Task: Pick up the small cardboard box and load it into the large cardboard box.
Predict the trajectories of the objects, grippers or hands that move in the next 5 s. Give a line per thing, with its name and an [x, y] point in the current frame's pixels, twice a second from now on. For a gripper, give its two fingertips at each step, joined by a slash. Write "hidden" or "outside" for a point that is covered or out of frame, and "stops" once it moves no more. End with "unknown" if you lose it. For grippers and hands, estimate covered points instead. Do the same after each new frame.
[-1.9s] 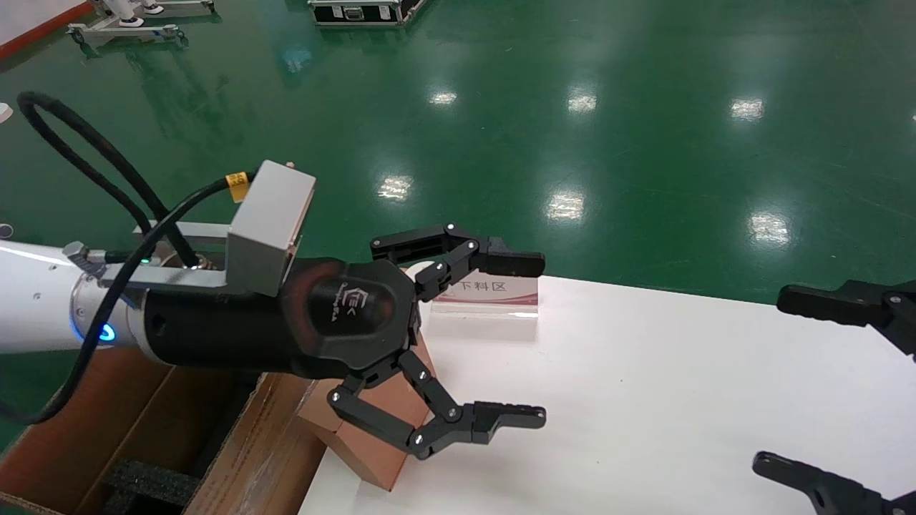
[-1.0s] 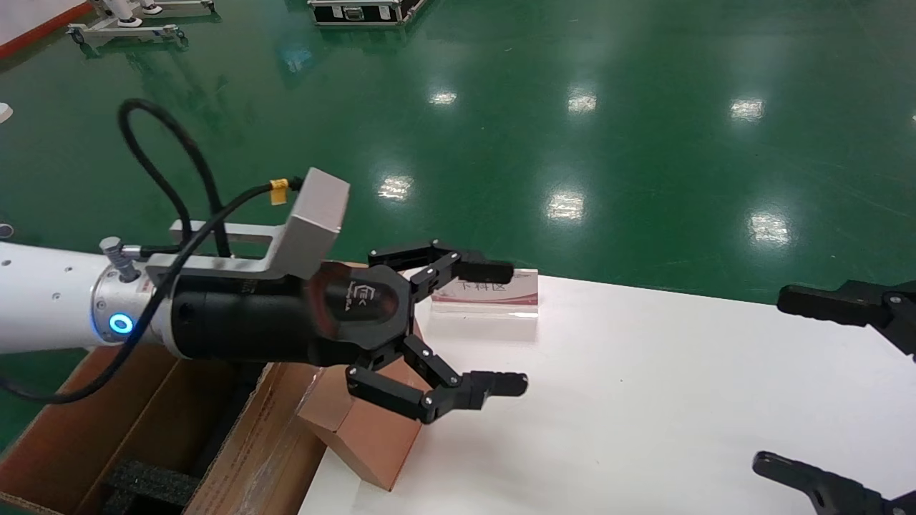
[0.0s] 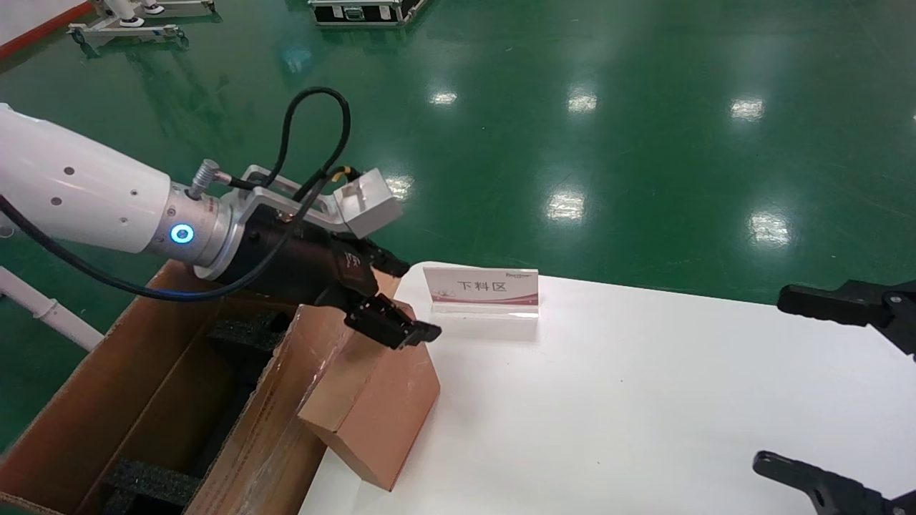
small cardboard box: [369, 392] [369, 392] [369, 392] [369, 392] [369, 392] [369, 392] [369, 392] [368, 392] [368, 378] [375, 298] [360, 197]
robot's left gripper: [442, 334]/[423, 277] [423, 344]/[404, 289] [412, 372]/[393, 316] [399, 361]/[379, 306] [390, 374]/[371, 320] [381, 393]/[362, 339] [380, 399]/[362, 344] [381, 395]/[364, 345] [381, 388]/[369, 354] [384, 348]/[379, 335] [361, 178]/[355, 170]

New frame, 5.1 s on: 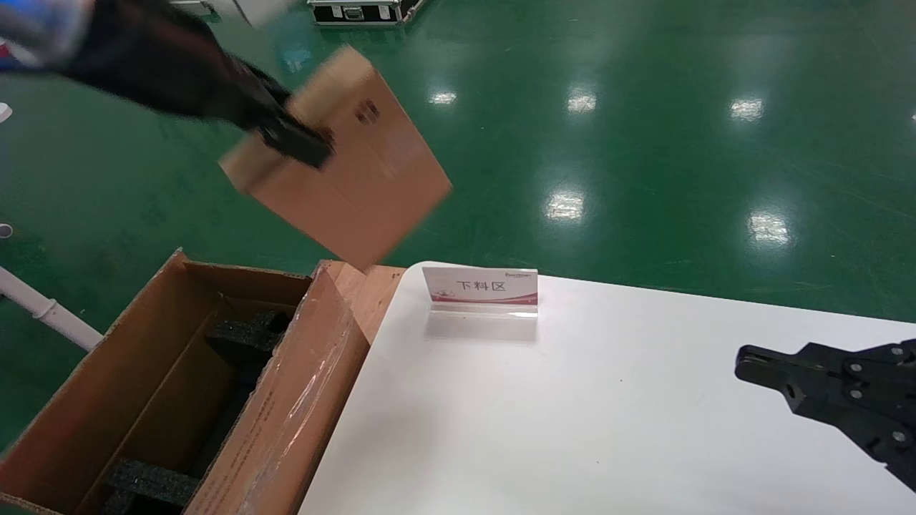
small cardboard box: [339, 160] [183, 172] [123, 286] [115, 328] [118, 362] [121, 369] [125, 362] [132, 357] [133, 367] [132, 381] [132, 395]
robot's left gripper: [340, 152]/[334, 143] [213, 151]/[206, 142] [149, 243]/[142, 235] [140, 297]/[133, 291] [140, 328]/[133, 323] [140, 333]/[133, 329] [145, 327]/[137, 323] [150, 325]/[142, 321] [145, 340]/[138, 336] [147, 362]/[139, 359] [145, 370]/[137, 366]

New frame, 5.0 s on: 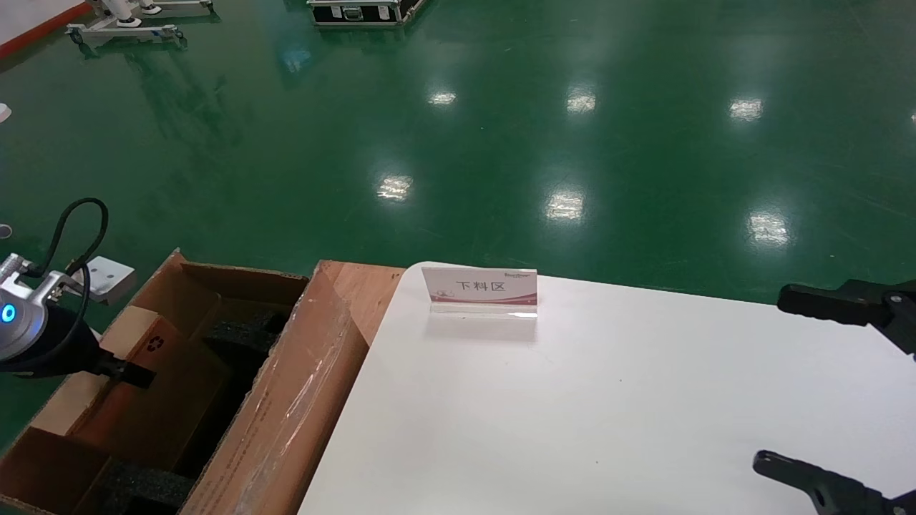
small cardboard box: [132, 395] [162, 408] [193, 421] [218, 432] stops
robot's left gripper: [145, 370]/[137, 366] [149, 373]/[131, 364] [183, 346]/[147, 326] [283, 237]/[245, 202] [363, 231]/[331, 188] [443, 289]/[418, 238] [517, 349]/[501, 280] [563, 403]/[557, 296] [547, 431]/[552, 287] stops

